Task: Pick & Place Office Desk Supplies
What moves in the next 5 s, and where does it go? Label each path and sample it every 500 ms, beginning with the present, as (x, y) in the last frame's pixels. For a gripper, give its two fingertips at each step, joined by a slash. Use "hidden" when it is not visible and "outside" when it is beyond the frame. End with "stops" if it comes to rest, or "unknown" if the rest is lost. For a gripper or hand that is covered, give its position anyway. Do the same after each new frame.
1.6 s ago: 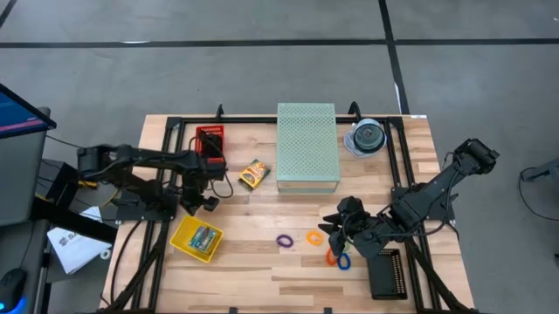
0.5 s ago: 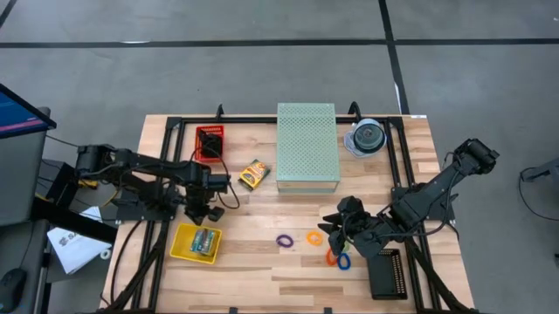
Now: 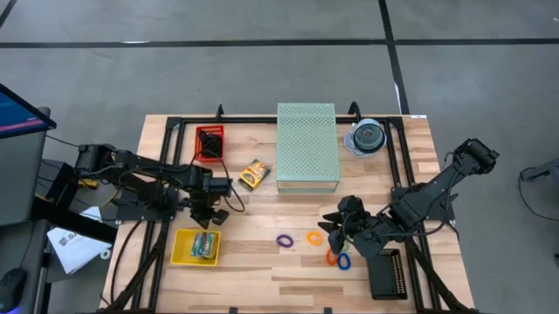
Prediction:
robot's left gripper: (204, 229)/(204, 229) (210, 236)/(210, 236) (221, 232)/(221, 232) (256, 207)/(256, 207) (246, 191)/(250, 187) (244, 194)/(249, 188) (243, 192)/(248, 188) (242, 187)/(246, 183) (242, 185)/(243, 185) (245, 185)/(246, 184) (241, 183)/(242, 182)

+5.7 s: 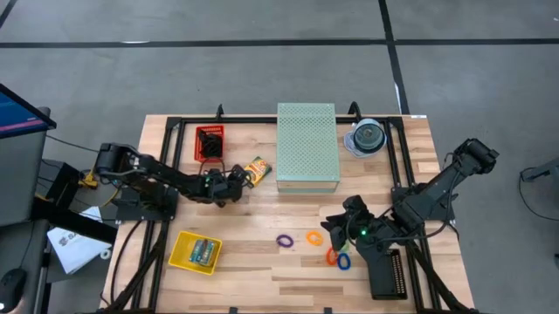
yellow and black battery pack: (255, 172) (257, 171) (257, 171) (252, 173) (227, 180) (204, 189) (190, 209) (180, 230) (179, 238) (193, 247) (194, 249)
robot's left gripper: (240, 183)/(243, 179) (242, 183)/(244, 180) (242, 182)/(242, 182) (247, 178)/(247, 178) (224, 176)/(224, 176) (183, 181)/(183, 181) (183, 197)/(183, 197) (172, 222)/(172, 222) (167, 231)/(167, 231) (173, 234)/(173, 234) (182, 243)/(182, 243)

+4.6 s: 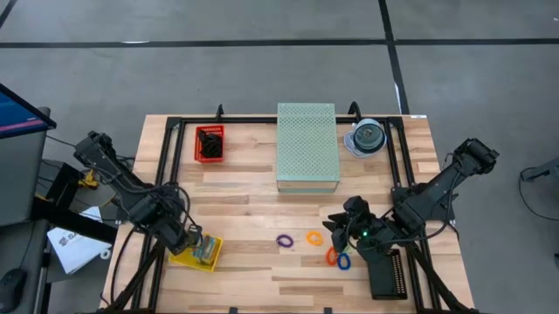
robot's left gripper: (176, 236)/(176, 236) (181, 244)/(181, 244) (178, 247)/(178, 247) (179, 245)/(179, 245) (182, 242)/(185, 242) (190, 233)/(199, 235) (259, 216)/(260, 219) (277, 215)/(278, 224) (284, 237)/(282, 248) (287, 245)/(286, 252) (289, 245)/(288, 250)
robot's right gripper: (323, 223)/(328, 218) (323, 223)/(328, 218) (323, 223)/(328, 218) (323, 223)/(328, 218) (323, 225)/(328, 219) (323, 224)/(328, 218) (324, 230)/(329, 224) (329, 254)/(334, 249) (333, 251)/(339, 248) (336, 240)/(342, 237) (336, 240)/(341, 237)

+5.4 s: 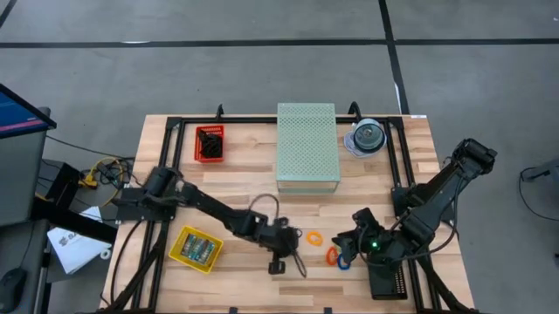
purple hair tie: hidden (300, 249) (304, 247) (305, 244) (305, 244) (305, 242) (322, 249) (346, 256) hidden hidden hidden
robot's left gripper: (292, 252)/(292, 252) (304, 247)/(304, 247) (308, 245)/(307, 245) (310, 241)/(310, 241) (310, 241)/(310, 241) (312, 232)/(311, 235) (280, 168)/(282, 176) (245, 174)/(247, 181) (256, 210)/(257, 216) stops
robot's right gripper: (333, 240)/(338, 237) (319, 252)/(320, 243) (316, 252)/(317, 240) (307, 244)/(311, 229) (308, 245)/(309, 239) (309, 246)/(309, 245) (325, 251)/(325, 251) (365, 274)/(365, 274) (393, 268)/(393, 268) (390, 269)/(392, 267) (373, 265)/(384, 258)

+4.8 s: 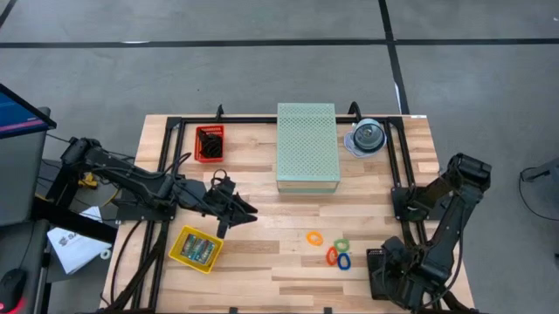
orange hair tie: (314, 238) (314, 238) hidden hidden hidden (353, 259) (382, 270) hidden hidden (383, 270) (383, 270)
robot's right gripper: (390, 270)/(398, 265) (333, 254)/(341, 245) (315, 236)/(324, 230) (315, 240)/(323, 234) (321, 234)/(322, 234) (380, 270)/(380, 270) (391, 277)/(391, 277) (378, 274)/(389, 268) (336, 247)/(343, 241) (328, 234)/(337, 231) (332, 247)/(342, 246)

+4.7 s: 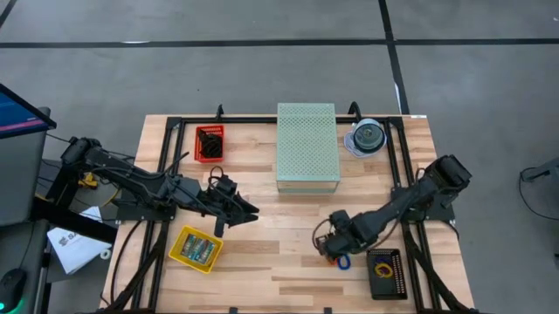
robot's right gripper: (330, 242)/(340, 239) (332, 248)/(341, 247) (329, 243)/(338, 243) (335, 241)/(338, 241) (316, 241)/(316, 241) (347, 298)/(347, 298) (395, 291)/(395, 291) (385, 290)/(385, 290) (383, 287)/(390, 284) (347, 289)/(357, 287) (329, 254)/(339, 252)

